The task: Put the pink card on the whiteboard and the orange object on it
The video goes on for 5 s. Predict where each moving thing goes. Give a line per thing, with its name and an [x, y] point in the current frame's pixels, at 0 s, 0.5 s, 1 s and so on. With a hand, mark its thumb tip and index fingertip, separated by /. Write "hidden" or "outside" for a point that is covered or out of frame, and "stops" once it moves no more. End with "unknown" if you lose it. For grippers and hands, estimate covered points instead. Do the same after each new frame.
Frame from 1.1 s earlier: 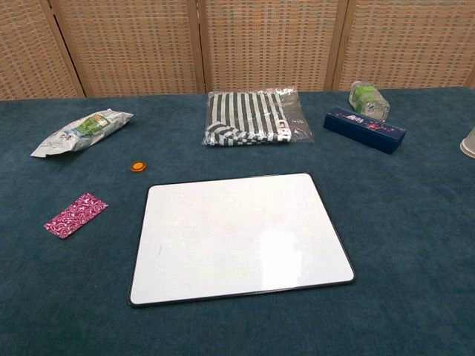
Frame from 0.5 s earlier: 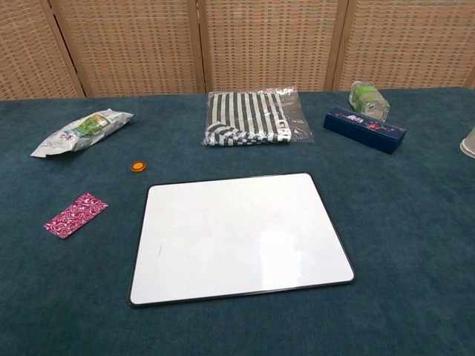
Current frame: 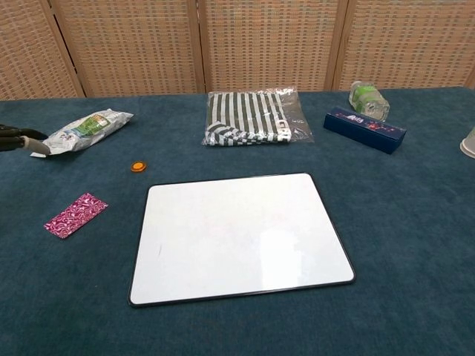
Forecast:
pink patterned card: [76, 215] [76, 215] [76, 215] [75, 216] [74, 217] [73, 216] [72, 206] [110, 200] [174, 200] [218, 217] [217, 220]
five-fingered robot hand: [0, 217]/[48, 153] [20, 227]/[76, 178] [39, 233]/[92, 188] [49, 237]/[98, 194] [51, 238]/[98, 198] [49, 234]/[92, 197] [47, 219]/[81, 187] [86, 212]/[114, 182] [151, 212]/[177, 181] [191, 228]/[248, 162] [148, 181]/[194, 123]

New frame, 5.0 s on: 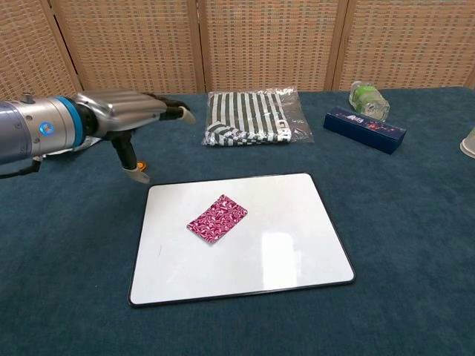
round orange magnet: [138, 167] [138, 167] [138, 167] [138, 167] [136, 166] [134, 165] [134, 157] [163, 159] [197, 195] [215, 218] [215, 221]
five-fingered robot hand: [148, 181]/[194, 123] [111, 157]/[133, 133] [122, 174]/[141, 154] [135, 176]/[151, 159] [136, 174]/[149, 161] [133, 174]/[142, 162] [132, 165]/[141, 154] [160, 169]/[172, 156] [195, 206]/[209, 193] [210, 226]/[233, 204] [173, 200]/[223, 132]

